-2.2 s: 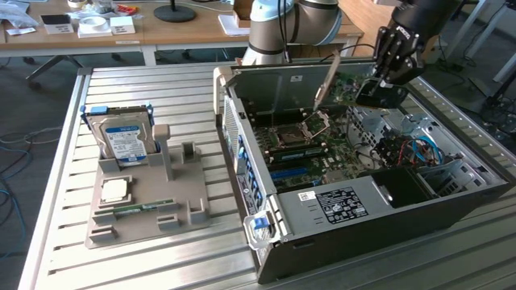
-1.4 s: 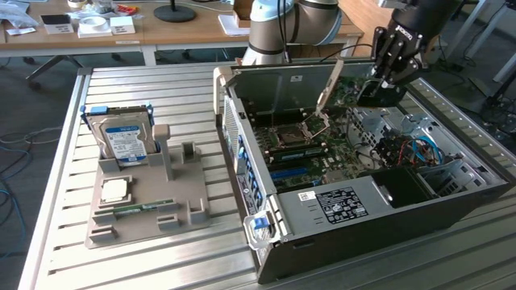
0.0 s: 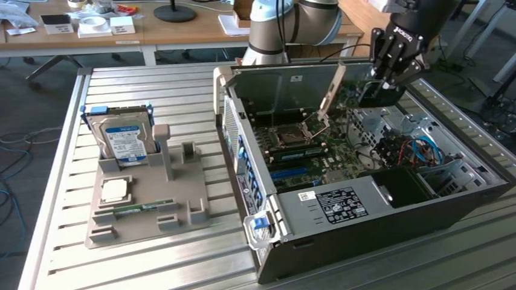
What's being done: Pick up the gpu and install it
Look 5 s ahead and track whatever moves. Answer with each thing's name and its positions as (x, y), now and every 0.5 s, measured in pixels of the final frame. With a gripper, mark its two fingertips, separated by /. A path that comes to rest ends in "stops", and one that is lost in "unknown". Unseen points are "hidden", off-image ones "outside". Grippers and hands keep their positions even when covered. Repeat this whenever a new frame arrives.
graphics card: (365, 93) (363, 94) (361, 96) (359, 97) (357, 99) (356, 100) (355, 101) (355, 101) (354, 103) (352, 105) (349, 108)
gripper: (373, 89)/(378, 95) (373, 90)/(378, 96) (373, 90)/(378, 96) (368, 93)/(373, 98) (365, 94)/(370, 100) (363, 97)/(368, 103) (363, 97)/(368, 103) (363, 97)/(368, 103) (363, 97)/(367, 103) (361, 100)/(365, 106) (358, 102)/(362, 108)

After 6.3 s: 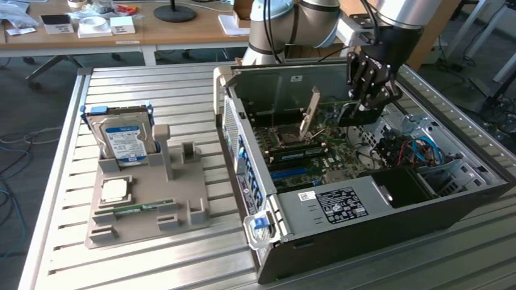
graphics card: (343, 114) (340, 116) (338, 118) (336, 120) (335, 121) (334, 122) stops
gripper: (351, 110)/(356, 115) (348, 111)/(353, 117) (345, 114)/(350, 120) (344, 115)/(348, 121) (344, 116)/(348, 122) (344, 116)/(348, 123) (344, 117)/(348, 123) (342, 120)/(346, 126) stops

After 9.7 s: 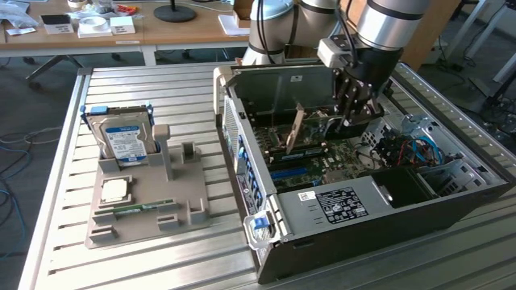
graphics card: (328, 128) (326, 129) (324, 129) (323, 130) (322, 130) (321, 132) (319, 135) (317, 136) (315, 138) (311, 141) (309, 143)
gripper: (337, 124)/(342, 130) (336, 124)/(340, 130) (333, 125)/(337, 131) (332, 125)/(336, 131) (332, 125)/(336, 131) (331, 127)/(335, 133) (329, 130)/(333, 136) (328, 131)/(331, 137) (325, 133)/(329, 139) (321, 136)/(325, 142) (318, 137)/(322, 144)

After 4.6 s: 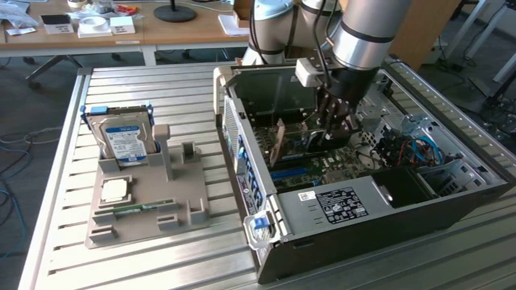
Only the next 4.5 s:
graphics card: (310, 142) (308, 144) (306, 146) (304, 147) (302, 149) (301, 151) (300, 152) stops
gripper: (320, 136)/(324, 143) (318, 138)/(322, 144) (315, 140)/(319, 147) (315, 141)/(318, 148) (312, 144)/(316, 150) (311, 146)/(314, 152) (309, 146)/(312, 152) stops

